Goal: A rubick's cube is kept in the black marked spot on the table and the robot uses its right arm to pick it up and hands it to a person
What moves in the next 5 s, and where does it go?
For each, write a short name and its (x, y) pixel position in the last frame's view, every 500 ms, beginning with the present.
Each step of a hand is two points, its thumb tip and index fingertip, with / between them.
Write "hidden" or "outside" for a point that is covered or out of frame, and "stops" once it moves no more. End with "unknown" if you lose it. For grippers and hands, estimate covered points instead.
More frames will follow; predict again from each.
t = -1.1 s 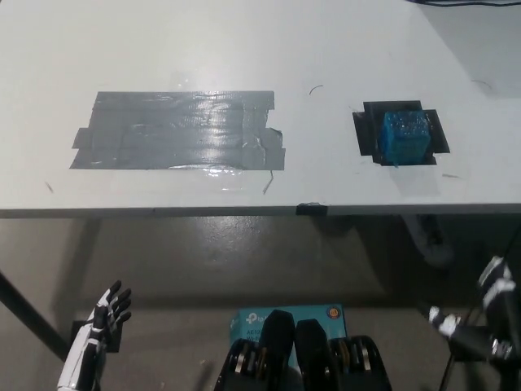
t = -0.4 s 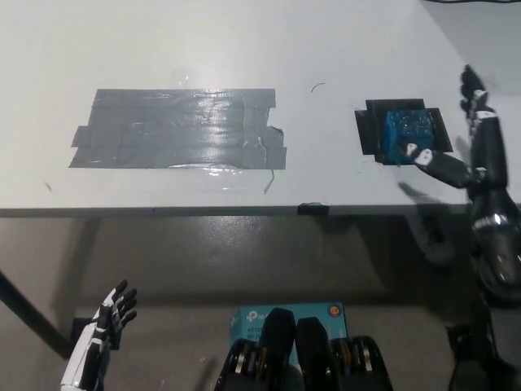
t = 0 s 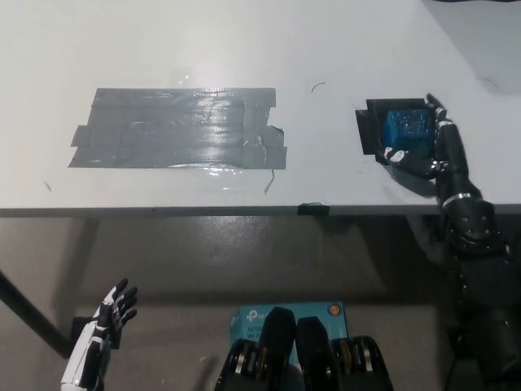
blue cube: (408, 137) (406, 134) (399, 126) (403, 124) (417, 95) (430, 21) hidden (337, 28) (313, 59) hidden hidden
left robot hand: (106, 305)/(125, 280) (107, 301)/(127, 275) (108, 292)/(128, 266) (109, 285)/(128, 260) (110, 276)/(129, 252) (111, 275)/(130, 251) (114, 270)/(133, 246) (116, 267)/(135, 242) (118, 263)/(136, 239) (120, 255)/(139, 232) (122, 248)/(141, 224)
right robot hand: (379, 152)/(429, 96) (376, 144)/(424, 91) (377, 129)/(409, 92) (384, 127)/(409, 95) (397, 98)/(437, 66) (409, 23)/(470, 0) outside (316, 32)/(362, 3) (295, 65)/(333, 22) (290, 81)/(328, 35) (312, 61)/(366, 13)
human hand: outside outside outside outside (293, 31)/(306, 82) (277, 74)/(304, 133) (274, 55)/(302, 107) (277, 24)/(295, 70) (314, 30)/(288, 80) outside outside

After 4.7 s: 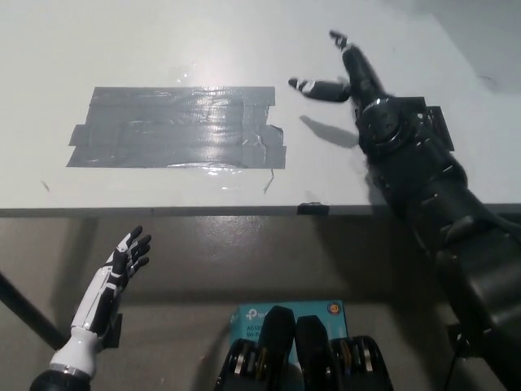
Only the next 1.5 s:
right robot hand: (291, 81)/(331, 33) (326, 47)/(388, 0) (386, 209)/(439, 145) (416, 304)/(482, 238)

